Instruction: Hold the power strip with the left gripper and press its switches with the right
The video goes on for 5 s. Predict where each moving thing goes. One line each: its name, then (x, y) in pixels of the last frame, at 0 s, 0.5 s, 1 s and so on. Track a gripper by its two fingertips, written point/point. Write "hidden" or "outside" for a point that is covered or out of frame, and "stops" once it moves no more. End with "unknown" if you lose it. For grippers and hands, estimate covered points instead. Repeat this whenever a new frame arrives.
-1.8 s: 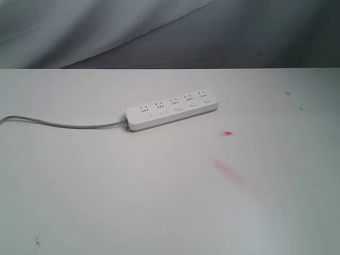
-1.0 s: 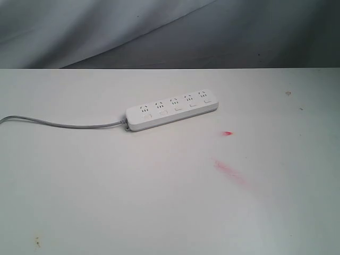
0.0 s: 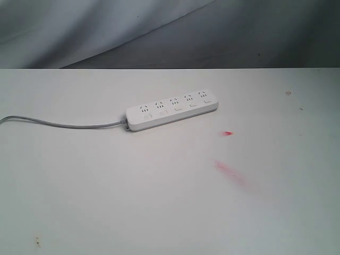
robot's left gripper: outside (55, 62)/(55, 62) (108, 57)/(108, 57) (147, 88)/(147, 88) (159, 115)/(159, 115) (162, 113)/(162, 113) (165, 120)/(165, 120) stops
robot's right gripper: outside (303, 64)/(303, 64) (251, 62)/(251, 62) (224, 80)/(224, 80) (211, 93)/(211, 93) (203, 98)/(203, 98) (204, 101)/(204, 101) (205, 94)/(205, 94) (207, 85)/(207, 85) (207, 96)/(207, 96) (205, 100)/(205, 100)

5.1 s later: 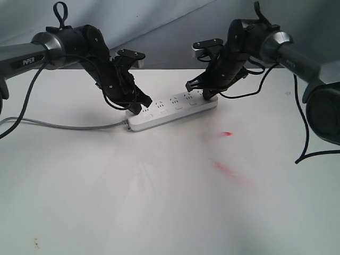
robot's right gripper: (205, 102)/(205, 102) (205, 95)/(205, 95) (194, 77)/(194, 77) (188, 93)/(188, 93) (191, 102)/(191, 102) (192, 111)/(192, 111) (193, 110)/(193, 110) (198, 82)/(198, 82) (181, 96)/(181, 96) (176, 106)/(176, 106) (179, 102)/(179, 102)

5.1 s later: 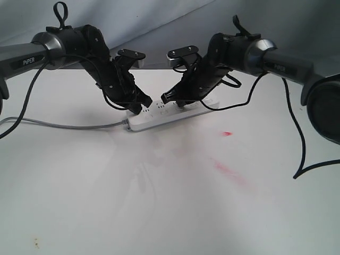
robot's right gripper: (179, 104)/(179, 104) (179, 105)/(179, 105) (180, 106)/(180, 106) (181, 108)/(181, 108) (175, 109)/(175, 109) (178, 107)/(178, 107) (179, 105)/(179, 105) (181, 107)/(181, 107) (181, 111)/(181, 111) (179, 110)/(179, 110) (196, 57)/(196, 57)

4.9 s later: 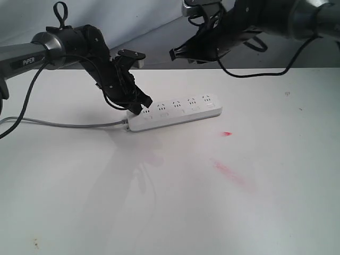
robot's left gripper: (166, 120)/(166, 120) (174, 89)/(174, 89) (132, 67)/(132, 67) (16, 60)/(16, 60) outside outside outside outside outside outside outside
robot's right gripper: (191, 60)/(191, 60) (224, 61)/(224, 61) (289, 48)/(289, 48) outside outside outside stops

